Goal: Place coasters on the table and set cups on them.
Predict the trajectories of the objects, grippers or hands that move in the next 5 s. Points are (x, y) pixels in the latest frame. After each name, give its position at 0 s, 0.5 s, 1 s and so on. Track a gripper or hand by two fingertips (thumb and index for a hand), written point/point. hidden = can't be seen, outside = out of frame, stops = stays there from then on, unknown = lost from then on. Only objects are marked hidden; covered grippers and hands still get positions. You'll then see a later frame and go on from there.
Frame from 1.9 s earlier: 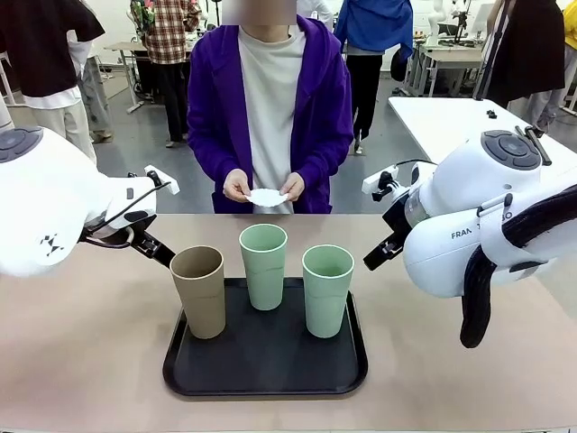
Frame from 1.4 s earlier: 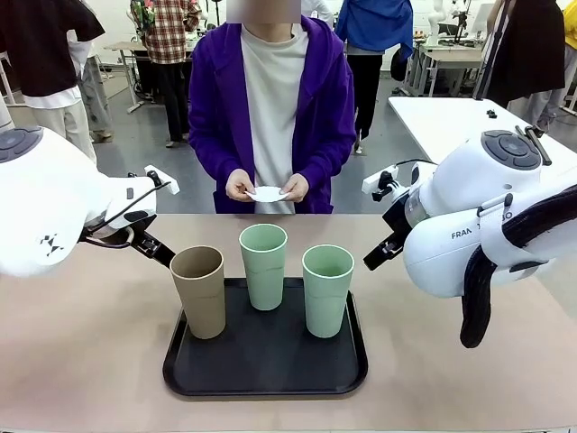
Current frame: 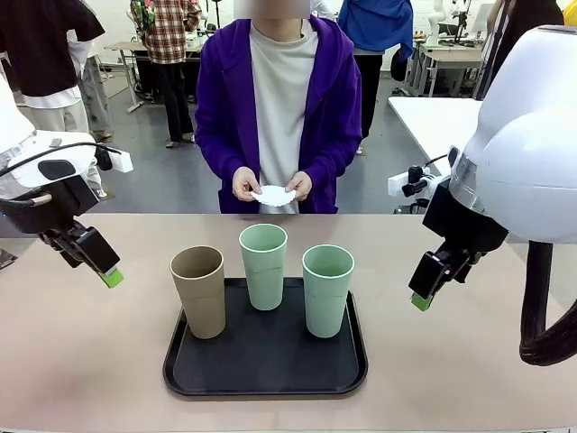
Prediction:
white scalloped coaster: (273, 195) (273, 195) (272, 194) (271, 194) (267, 193) (248, 192) (188, 203) (126, 237) (98, 259) stops
white scalloped coaster: (273, 196) (273, 195) (272, 195) (271, 194) (271, 194) (271, 193) (271, 190) (273, 189) (269, 189) (257, 189) (249, 190)
white scalloped coaster: (273, 196) (273, 196) (272, 195) (271, 195) (271, 194) (271, 194) (271, 190) (273, 189) (269, 189) (257, 189) (249, 190)
hand on the left: (261, 192)/(255, 198) (260, 192)/(256, 199) (259, 192)/(256, 199) (257, 192)/(256, 198) (253, 192)/(253, 198) (235, 190)/(240, 197) (172, 200)/(178, 207) (116, 231)/(110, 233) (148, 228)/(143, 229) (235, 193)/(240, 200) (241, 191)/(241, 198)
hand on the right: (287, 189)/(291, 198) (285, 189)/(290, 198) (284, 189)/(289, 198) (283, 190)/(287, 198) (283, 190)/(286, 198) (284, 191)/(284, 198) (283, 189)/(279, 195) (285, 187)/(279, 194) (281, 187)/(276, 194) (268, 187)/(264, 195) (260, 188)/(256, 196)
robot's left gripper: (115, 282)/(83, 263) (121, 269)/(89, 255) (52, 183)/(52, 215) (29, 216)/(31, 259) (24, 200)/(25, 244) (23, 202)/(21, 246) (23, 201)/(21, 246) (23, 201)/(21, 246) (23, 201)/(21, 246) (23, 201)/(21, 246) (34, 202)/(26, 234)
robot's right gripper: (459, 278)/(425, 303) (456, 279)/(422, 295) (496, 257)/(491, 226) (530, 259)/(548, 215) (542, 283)/(560, 241) stops

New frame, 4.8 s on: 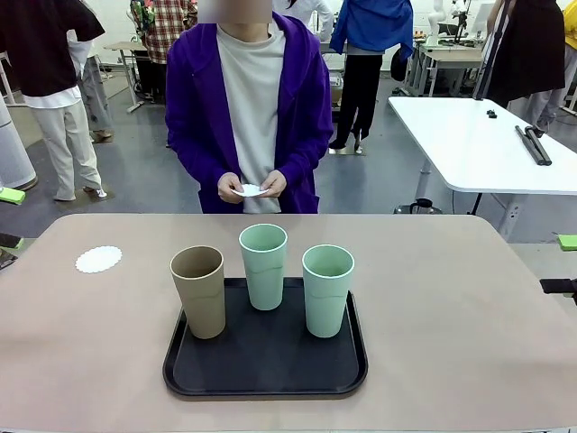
white scalloped coaster: (250, 190) (247, 190) (256, 189) (264, 187) (269, 187) stops
white scalloped coaster: (250, 190) (247, 190) (256, 189) (264, 187) (269, 187) stops
hand on the left: (243, 191)/(242, 198) (239, 190)/(239, 198) (248, 188)/(247, 196) (257, 186)/(255, 194) (260, 186)/(259, 194) stops
hand on the right: (261, 189)/(258, 196) (259, 187)/(254, 196) (267, 186)/(264, 194) (276, 185)/(274, 192) (281, 185)/(279, 192) stops
robot's left gripper: (24, 202)/(22, 243) (76, 220)/(59, 228) (96, 276)/(87, 252) (106, 280)/(98, 255) (117, 277)/(117, 249) (111, 269)/(136, 236) (114, 265)/(138, 233) (130, 291)/(151, 261) (128, 291)/(149, 261) (135, 291)/(157, 260) (150, 297)/(168, 269)

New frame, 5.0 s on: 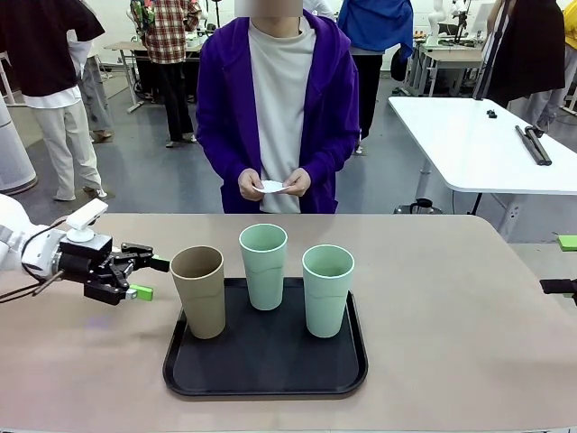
brown cup: (201, 291) (201, 291) (201, 292) (202, 292) (202, 293) (203, 285) (200, 262) (187, 195) (172, 181) (110, 161) (67, 152)
robot's left gripper: (150, 297)/(168, 269) (165, 302)/(183, 275) (175, 313)/(195, 286) (183, 317)/(204, 289) (193, 324)/(215, 295) (208, 321)/(217, 308) (201, 288)/(218, 259) (193, 218)/(201, 189) (192, 225)/(201, 197) (119, 183)/(122, 163) (65, 173)/(63, 158)

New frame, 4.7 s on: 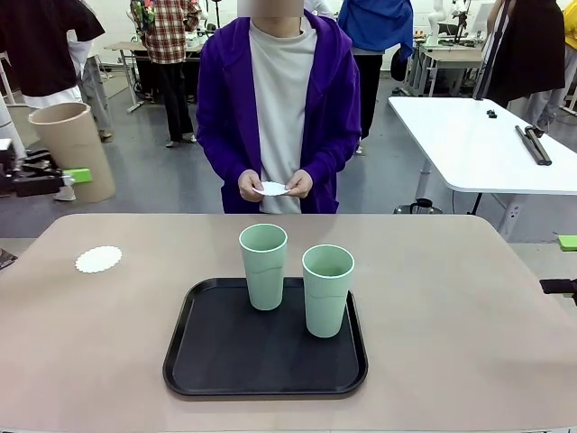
brown cup: (75, 152) (62, 153) (49, 154) (53, 168) (63, 195) (78, 214) (85, 217) (88, 226) (87, 228) stops
robot's left gripper: (89, 175)/(89, 159) (66, 174)/(64, 161) (67, 176)/(65, 162) (69, 180)/(66, 167) (78, 216)/(75, 203) (90, 233)/(89, 218) (96, 236)/(95, 221) (98, 244)/(99, 229) (95, 249)/(97, 231) (93, 252)/(97, 233) (90, 259)/(95, 239)

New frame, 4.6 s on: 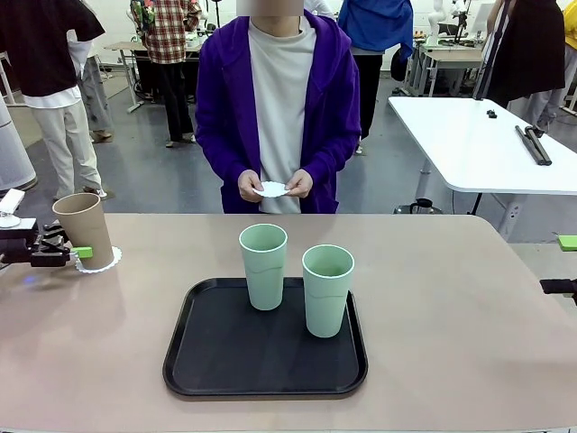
robot's left gripper: (92, 252)/(96, 233) (90, 261)/(94, 241) (78, 262)/(84, 241) (49, 244)/(49, 224) (43, 223)/(26, 205) (36, 230)/(15, 210) (37, 240)/(20, 218) (34, 241)/(18, 219) (32, 244)/(12, 224) (25, 248)/outside (17, 223)/outside

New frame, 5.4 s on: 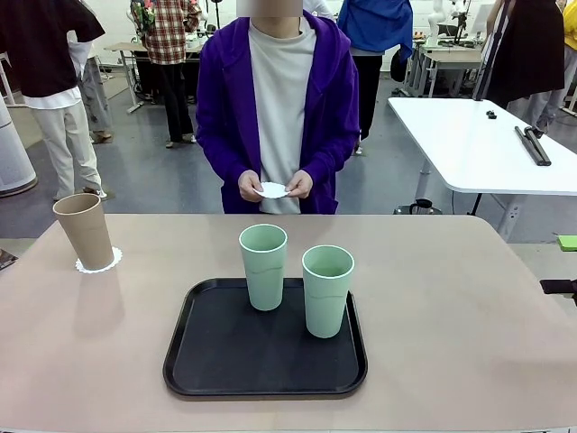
white scalloped coaster: (272, 190) (273, 189) (273, 187) (278, 200) (287, 221) (296, 242) (293, 248) stops
white scalloped coaster: (272, 190) (272, 189) (272, 188) (271, 184) (270, 178) (268, 173) (267, 171) (260, 176) (252, 182) (252, 184) (262, 183)
hand on the left: (262, 190)/(261, 198) (262, 188)/(262, 196) (262, 186)/(262, 194) (262, 182)/(264, 190) (260, 177)/(266, 184) (259, 172)/(269, 179) (257, 171)/(268, 178) (250, 174)/(261, 181) (245, 181)/(252, 187) (245, 184)/(251, 189) (256, 183)/(260, 189)
hand on the right: (286, 189)/(287, 196) (286, 187)/(286, 194) (287, 186)/(285, 192) (291, 197)/(292, 202) (298, 216)/(303, 220) (304, 236)/(314, 237) (298, 243)/(311, 240) (279, 180)/(277, 195) (261, 176)/(256, 187) (259, 180)/(252, 189) (270, 181)/(265, 189)

